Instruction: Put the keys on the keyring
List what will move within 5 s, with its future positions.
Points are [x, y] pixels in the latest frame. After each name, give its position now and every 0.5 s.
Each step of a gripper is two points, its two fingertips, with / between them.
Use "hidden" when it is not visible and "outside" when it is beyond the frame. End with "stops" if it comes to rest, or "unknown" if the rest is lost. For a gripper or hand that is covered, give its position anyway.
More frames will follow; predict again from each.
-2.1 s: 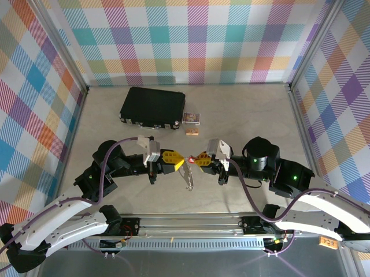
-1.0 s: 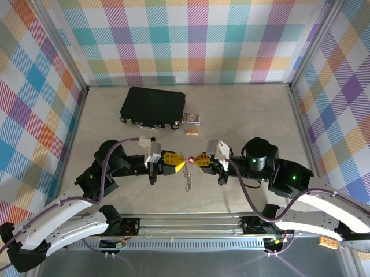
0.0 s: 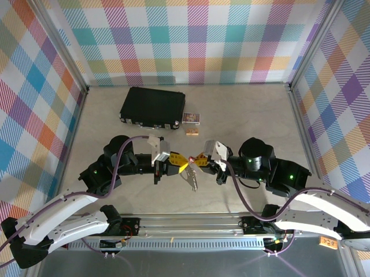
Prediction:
metal keyring holder: [189, 175] [186, 170] [191, 160] [204, 145] [199, 151] [195, 147] [198, 147] [199, 150] [200, 154] [202, 161] [203, 164]
key with red tag: [193, 159] [188, 154] [195, 144] hidden [201, 136] [198, 133] [201, 140] [204, 153] [206, 166] [208, 176] [209, 183]
robot's left gripper: [188, 163]/[188, 163] [179, 155]/[182, 165] [169, 148]/[181, 167] [161, 144]/[178, 158] [161, 146]/[179, 159] [163, 145]/[181, 157] [164, 144]/[182, 157] [165, 144]/[182, 157] [166, 145]/[183, 158] [165, 147]/[182, 159] [165, 149]/[182, 160]
robot's right gripper: [196, 160]/[196, 160] [193, 156]/[193, 156] [196, 149]/[196, 148] [209, 139]/[209, 139] [205, 138]/[206, 138] [202, 135]/[202, 135] [203, 139]/[204, 139] [206, 152]/[206, 152] [208, 165]/[209, 165] [210, 177]/[210, 177] [210, 183]/[210, 183]

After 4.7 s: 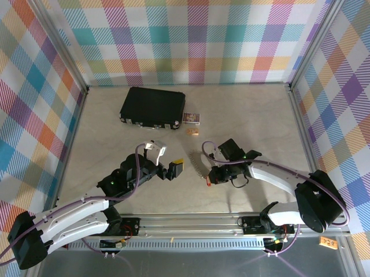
key with red tag: [208, 181] [209, 185] [209, 188] stops
robot's left gripper: [165, 148]/[182, 160] [165, 149]/[182, 161] [165, 149]/[182, 161] [163, 150]/[180, 161] [147, 146]/[168, 152] [125, 145]/[148, 147] [113, 149]/[135, 149] [116, 145]/[137, 145] [115, 140]/[136, 138] [111, 136]/[132, 133] [113, 139]/[133, 136]
robot's right gripper: [210, 180]/[210, 180] [210, 184]/[211, 184] [211, 188]/[211, 188] [210, 187]/[214, 187] [209, 178]/[222, 175] [219, 156]/[239, 153] [236, 147]/[258, 146] [239, 150]/[261, 148] [237, 141]/[258, 139] [243, 133]/[264, 132] [249, 131]/[269, 133]

